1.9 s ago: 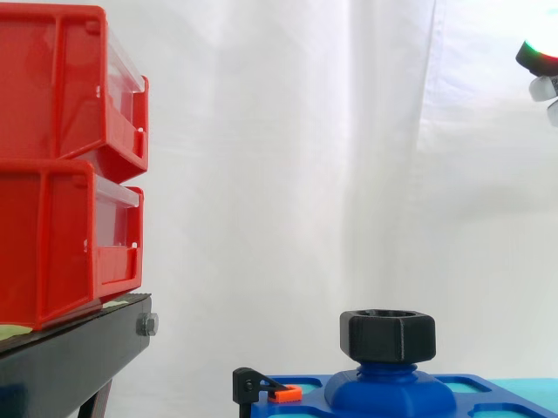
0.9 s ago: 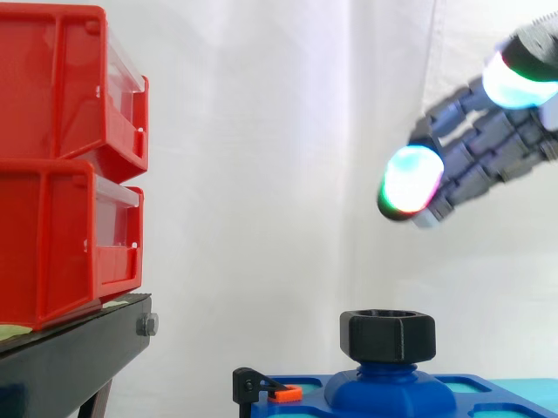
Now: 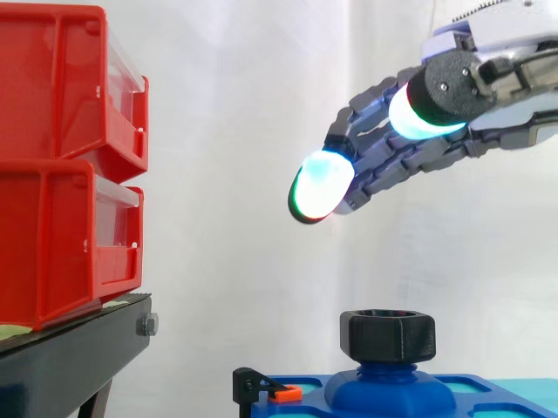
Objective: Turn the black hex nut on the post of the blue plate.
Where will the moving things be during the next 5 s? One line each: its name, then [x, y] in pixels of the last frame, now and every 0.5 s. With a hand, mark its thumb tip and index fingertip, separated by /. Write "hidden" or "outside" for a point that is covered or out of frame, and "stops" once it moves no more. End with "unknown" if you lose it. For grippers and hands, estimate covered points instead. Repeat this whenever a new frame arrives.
five-fingered robot hand: [400, 124]/[307, 217] [373, 189]/[276, 272] [371, 232]/[271, 314] [383, 261]/[287, 347] [399, 279]/[305, 366] [406, 284]/[310, 365] [413, 289]/[315, 364] [409, 275]/[316, 346] [399, 249]/[314, 317] [373, 201]/[292, 271] [354, 218]/[270, 293]

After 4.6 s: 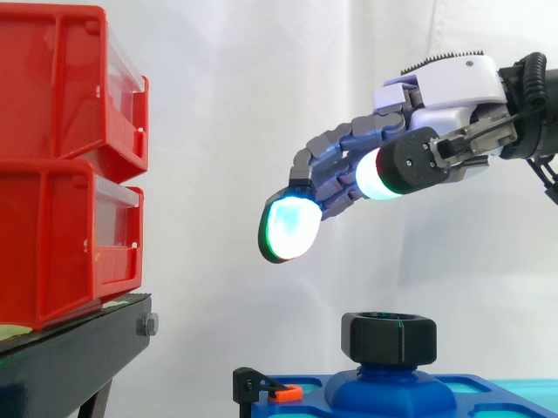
five-fingered robot hand: [364, 185]/[282, 257] [351, 226]/[267, 302] [351, 250]/[268, 330] [370, 281]/[292, 359] [381, 295]/[306, 371] [390, 292]/[311, 365] [399, 281]/[324, 351] [387, 248]/[315, 318] [352, 218]/[276, 298] [359, 252]/[276, 336] [364, 275]/[283, 364]

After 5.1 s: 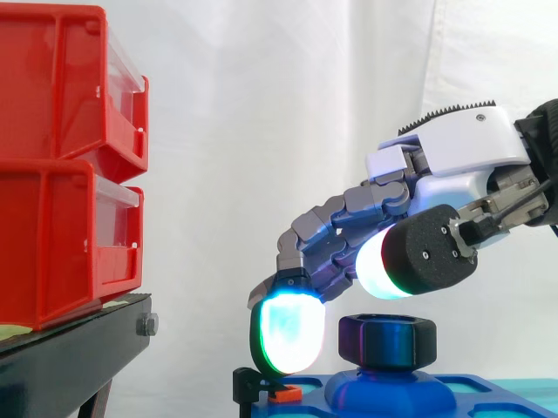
five-fingered robot hand: [365, 280]/[285, 369] [387, 290]/[305, 371] [396, 282]/[316, 357] [383, 256]/[304, 332] [350, 221]/[269, 310] [361, 240]/[274, 334] [387, 273]/[298, 366] [403, 288]/[315, 379] [408, 281]/[316, 368] [411, 281]/[314, 357] [406, 270]/[315, 342]

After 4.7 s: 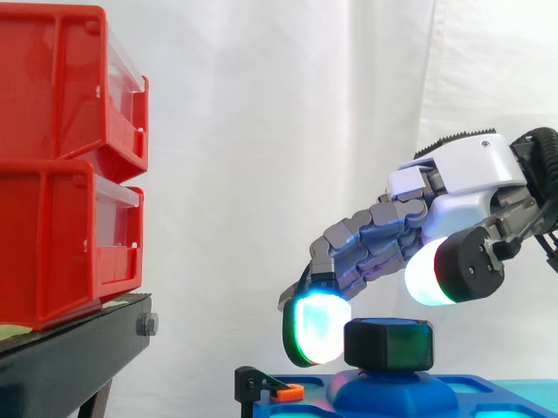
five-fingered robot hand: [413, 288]/[316, 361] [401, 259]/[314, 329] [360, 196]/[275, 276] [360, 213]/[270, 302] [379, 255]/[285, 343] [393, 280]/[299, 366] [405, 281]/[310, 363] [413, 272]/[318, 347] [412, 260]/[321, 329] [396, 254]/[302, 328] [385, 256]/[288, 334]

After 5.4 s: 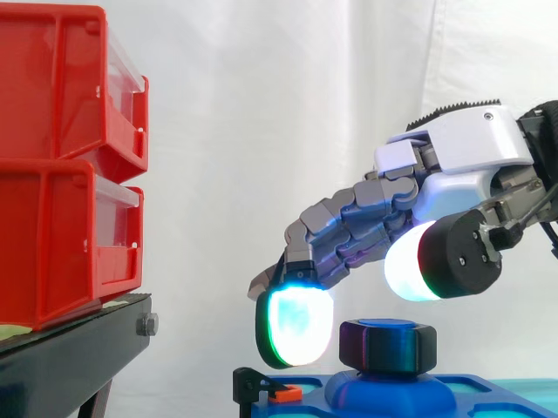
five-fingered robot hand: [393, 282]/[293, 362] [407, 297]/[307, 377] [414, 301]/[315, 376] [422, 293]/[318, 362] [419, 270]/[322, 339] [401, 236]/[304, 308] [381, 225]/[283, 303] [379, 249]/[280, 330] [387, 278]/[288, 357] [399, 293]/[301, 368] [409, 291]/[310, 362]

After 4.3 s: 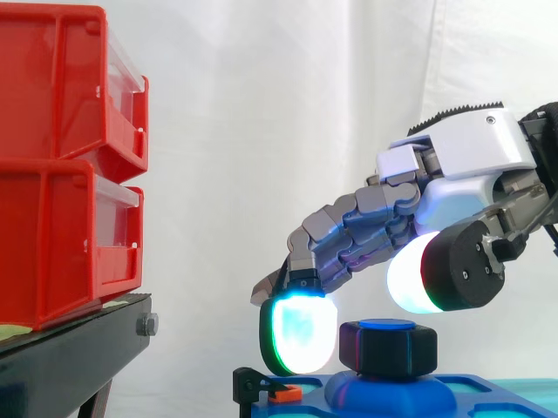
five-fingered robot hand: [396, 293]/[297, 370] [405, 291]/[307, 364] [414, 289]/[316, 359] [411, 277]/[314, 346] [389, 247]/[296, 324] [377, 241]/[285, 325] [379, 268]/[283, 361] [385, 284]/[289, 374] [390, 293]/[298, 380] [393, 291]/[303, 374] [400, 285]/[307, 363]

